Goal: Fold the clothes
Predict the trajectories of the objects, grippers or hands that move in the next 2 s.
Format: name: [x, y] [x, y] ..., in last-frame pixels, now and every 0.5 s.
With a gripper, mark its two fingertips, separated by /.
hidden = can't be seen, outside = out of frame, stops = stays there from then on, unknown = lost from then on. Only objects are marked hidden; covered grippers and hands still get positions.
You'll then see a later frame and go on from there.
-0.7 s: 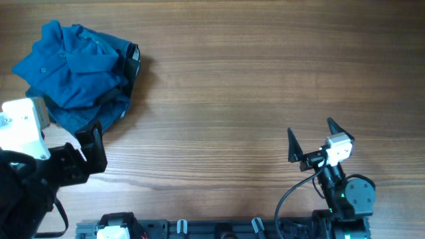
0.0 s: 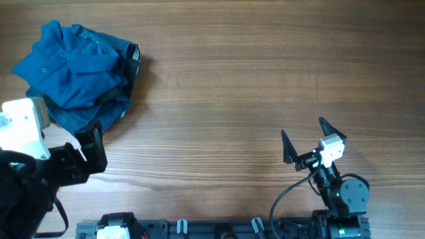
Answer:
robot's left gripper: [46, 130]/[99, 122] [34, 102]/[90, 95] [97, 118]/[137, 120] [111, 123]/[146, 126] [119, 126]/[153, 129]

